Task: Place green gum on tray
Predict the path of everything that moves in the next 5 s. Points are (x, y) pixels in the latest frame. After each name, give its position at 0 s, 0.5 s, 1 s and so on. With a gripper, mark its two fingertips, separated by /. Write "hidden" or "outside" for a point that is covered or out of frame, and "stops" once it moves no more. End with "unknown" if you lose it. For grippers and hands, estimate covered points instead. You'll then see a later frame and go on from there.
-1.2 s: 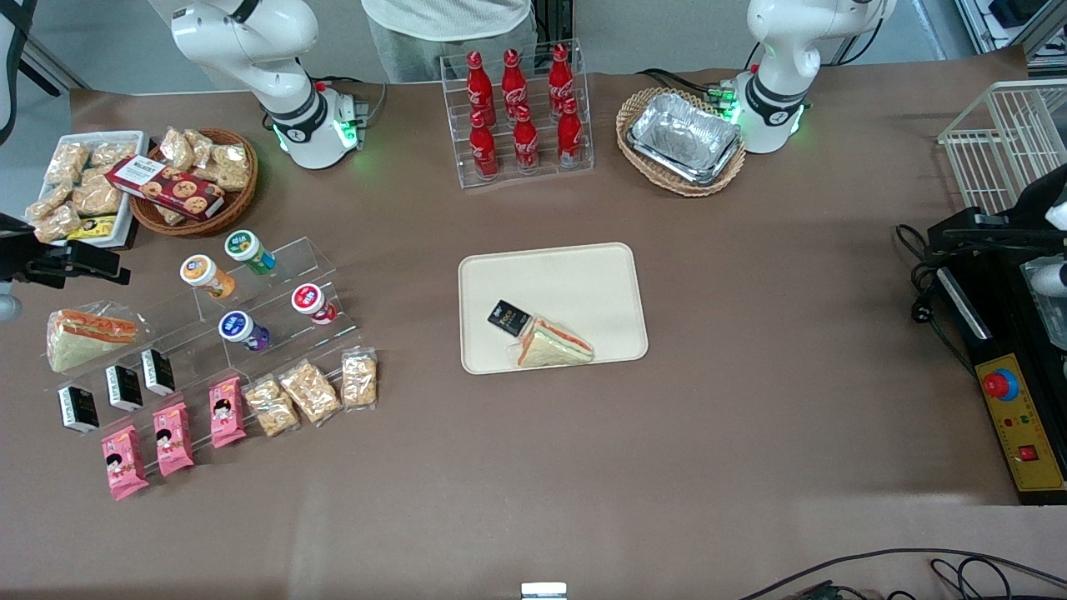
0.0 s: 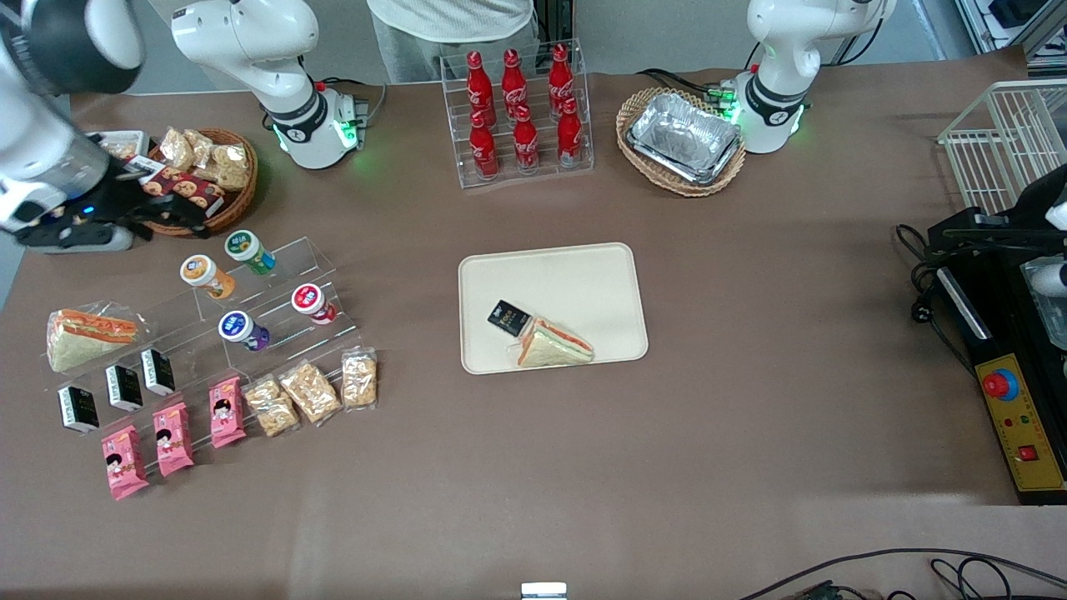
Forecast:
green gum bottle: (250, 252) (250, 252) (250, 252) (250, 252) (250, 252) (250, 252) (250, 252) (250, 252) (237, 242) (216, 226) (195, 210)
gripper: (155, 236)/(207, 234) (184, 240)/(234, 239) (200, 243)/(248, 242) (207, 248)/(252, 248) (213, 252)/(257, 253) (218, 255)/(261, 256) (222, 255)/(261, 256) (225, 252)/(263, 254) (233, 247)/(261, 248) (209, 233)/(239, 233) (178, 202)/(214, 201)

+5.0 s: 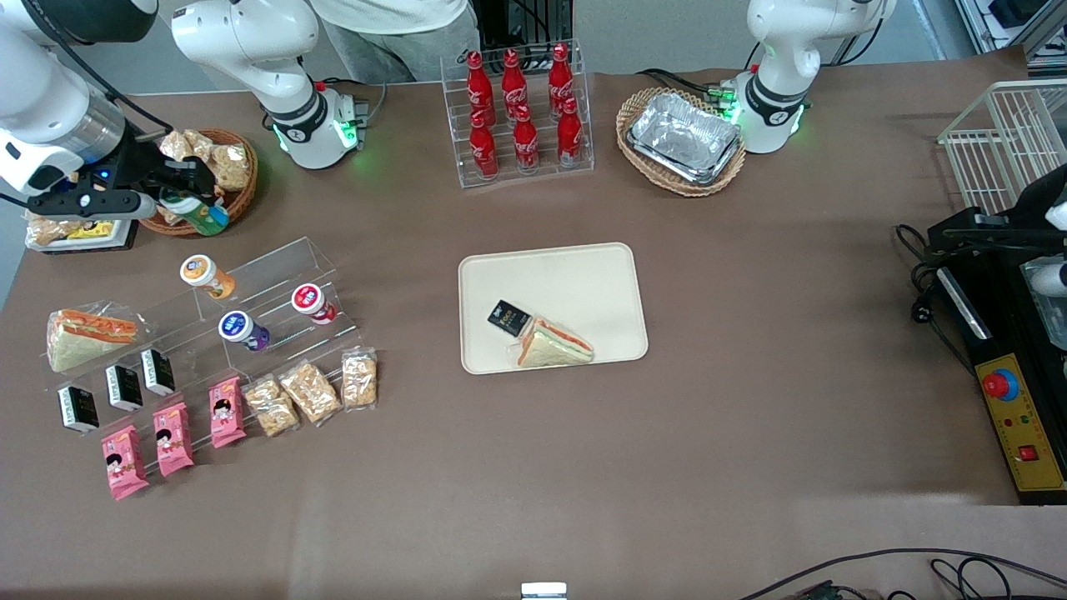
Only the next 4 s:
green gum bottle: (195, 210) (320, 212) (428, 227) (467, 257) hidden hidden hidden (487, 277) (487, 277)
gripper: (178, 202)/(214, 201) (299, 195)/(333, 199) (412, 213)/(444, 218) (447, 248)/(476, 252) (467, 270)/(493, 274) (475, 273)/(501, 277) (469, 273)/(506, 278) (445, 270)/(490, 277) (320, 283)/(371, 289)

